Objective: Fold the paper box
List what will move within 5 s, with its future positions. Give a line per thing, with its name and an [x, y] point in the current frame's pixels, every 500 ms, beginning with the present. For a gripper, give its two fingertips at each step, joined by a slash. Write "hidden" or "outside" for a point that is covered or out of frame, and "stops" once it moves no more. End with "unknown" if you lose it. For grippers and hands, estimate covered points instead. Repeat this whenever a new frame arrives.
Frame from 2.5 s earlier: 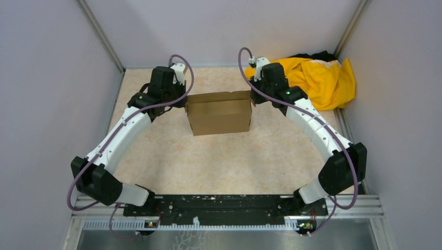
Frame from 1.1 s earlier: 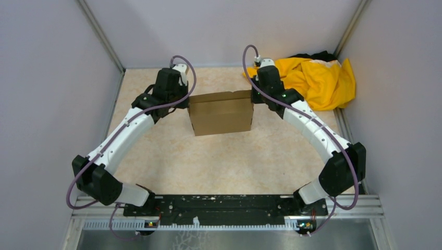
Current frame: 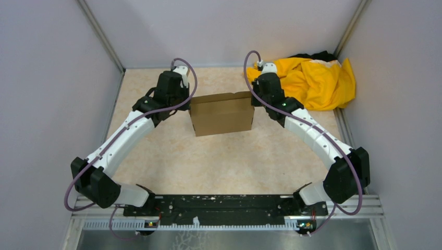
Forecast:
robot's left gripper: [190, 101]/[191, 102] [191, 101]/[192, 101] [192, 101]/[193, 101] [193, 101]/[193, 101] [193, 100]/[194, 100] [194, 102]/[195, 102] [194, 104]/[195, 104] [192, 109]/[196, 109] [190, 113]/[194, 113] stops

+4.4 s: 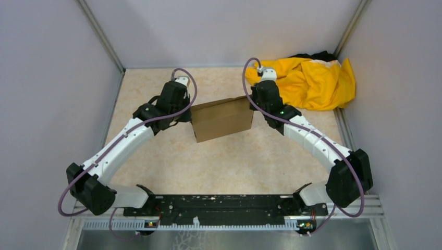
robot's left gripper: [191, 114]/[191, 114] [192, 112]/[192, 112] [194, 107]/[194, 107] [195, 106]/[195, 106] [196, 111]/[196, 111] [196, 111]/[201, 111] [193, 115]/[202, 115] [190, 116]/[201, 116] [183, 113]/[195, 113] [178, 102]/[189, 102] [189, 101]/[194, 101]

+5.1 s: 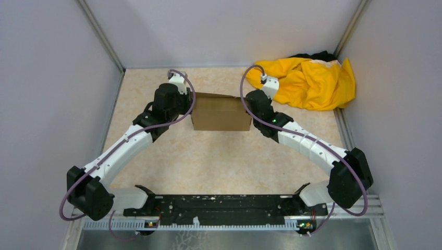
robot's left gripper: [189, 101]/[194, 101] [191, 96]/[192, 97] [191, 96]/[192, 96] [191, 96]/[192, 96] [191, 95]/[191, 95] [191, 98]/[191, 98] [191, 99]/[191, 99] [192, 99]/[192, 99] [190, 104]/[192, 104] [186, 104]/[192, 105] [181, 105]/[190, 105]

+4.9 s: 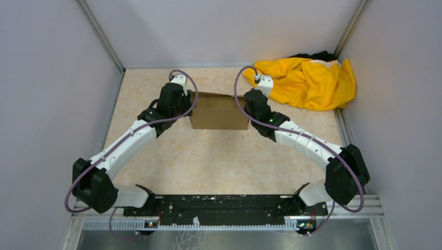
robot's left gripper: [182, 105]/[191, 105] [182, 100]/[191, 100] [183, 99]/[185, 99] [182, 98]/[183, 98] [182, 97]/[182, 97] [183, 97]/[183, 97] [184, 104]/[184, 104] [185, 104]/[185, 104] [183, 104]/[185, 104] [185, 103]/[187, 103] [189, 99]/[194, 99]
robot's right gripper: [250, 102]/[250, 102] [249, 101]/[249, 101] [249, 101]/[249, 101] [248, 101]/[248, 101] [247, 101]/[247, 101] [247, 101]/[247, 101] [246, 101]/[246, 101] [245, 102]/[248, 102] [242, 106]/[252, 106] [238, 110]/[248, 109] [240, 110]/[253, 110]

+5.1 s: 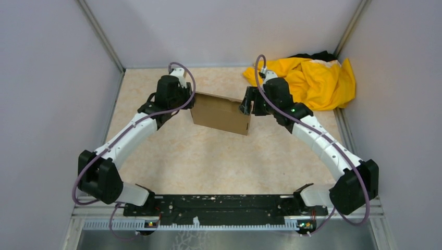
robot's left gripper: [189, 99]/[195, 99] [187, 98]/[195, 99] [188, 89]/[189, 89] [199, 83]/[199, 83] [201, 91]/[201, 91] [202, 96]/[202, 96] [202, 98]/[202, 98] [201, 99]/[202, 99] [194, 95]/[197, 95] [188, 96]/[188, 96] [192, 107]/[192, 107]
robot's right gripper: [240, 107]/[253, 107] [240, 94]/[254, 94] [238, 89]/[243, 90] [234, 97]/[238, 98] [235, 96]/[238, 98] [237, 104]/[240, 106] [239, 107]/[241, 109] [242, 105]/[244, 107] [241, 94]/[243, 96] [239, 95]/[241, 97] [239, 101]/[241, 103]

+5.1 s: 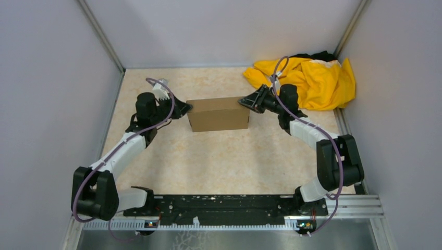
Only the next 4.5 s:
robot's left gripper: [192, 107]/[192, 107] [190, 105]/[190, 105] [179, 100]/[183, 99] [182, 97]/[188, 97] [190, 105]/[196, 105] [191, 102]/[198, 102] [177, 85]/[189, 84] [167, 99]/[181, 95] [172, 99]/[184, 93] [178, 94]/[187, 88]
robot's right gripper: [239, 101]/[241, 102] [239, 100]/[241, 101] [239, 88]/[242, 90] [236, 90]/[243, 88] [234, 100]/[241, 98] [233, 100]/[242, 98] [239, 89]/[252, 88] [261, 94]/[266, 96] [249, 94]/[260, 100] [245, 87]/[253, 94]

